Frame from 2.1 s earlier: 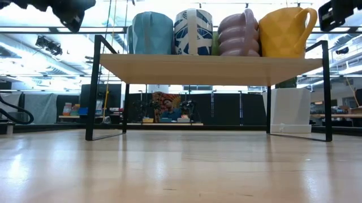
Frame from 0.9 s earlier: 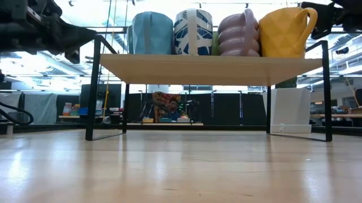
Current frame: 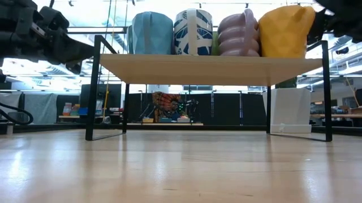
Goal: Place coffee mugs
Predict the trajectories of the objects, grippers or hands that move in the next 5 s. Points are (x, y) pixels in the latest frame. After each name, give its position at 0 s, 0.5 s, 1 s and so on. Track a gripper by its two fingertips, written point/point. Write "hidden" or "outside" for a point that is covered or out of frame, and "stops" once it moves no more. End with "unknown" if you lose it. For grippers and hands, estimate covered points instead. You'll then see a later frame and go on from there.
yellow faceted mug: (285, 32) (281, 29) (274, 32) stops
purple ribbed mug: (239, 34) (237, 34) (230, 36) stops
robot's right gripper: outside/(296, 5) outside/(312, 8) (318, 0)/(296, 17) (310, 7)/(294, 21) outside/(294, 6) outside outside (218, 8)/(217, 14) (217, 24)/(213, 28) (221, 37)/(217, 41) (223, 32)/(217, 38)

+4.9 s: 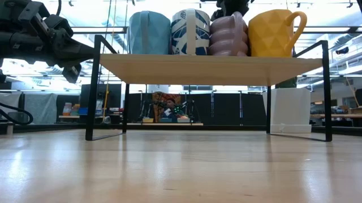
robot's right gripper: (223, 33)/(217, 39) (225, 30)/(219, 37) (223, 32)/(218, 39) (225, 30)/(219, 38) (225, 30)/(219, 37) (224, 31)/(219, 37) (223, 30)/(219, 36) (222, 24)/(218, 31) (229, 10)/(225, 19) outside/(247, 1) outside

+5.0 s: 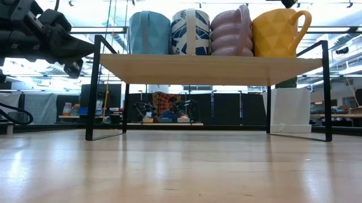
robot's left gripper: (97, 49)/(96, 48) (93, 39)/(92, 38) (96, 41)/(96, 41) (94, 43)/(94, 42) stops
robot's right gripper: outside outside outside/(287, 4) outside/(297, 6) outside/(306, 0) outside outside outside outside outside/(326, 10) outside/(326, 10)

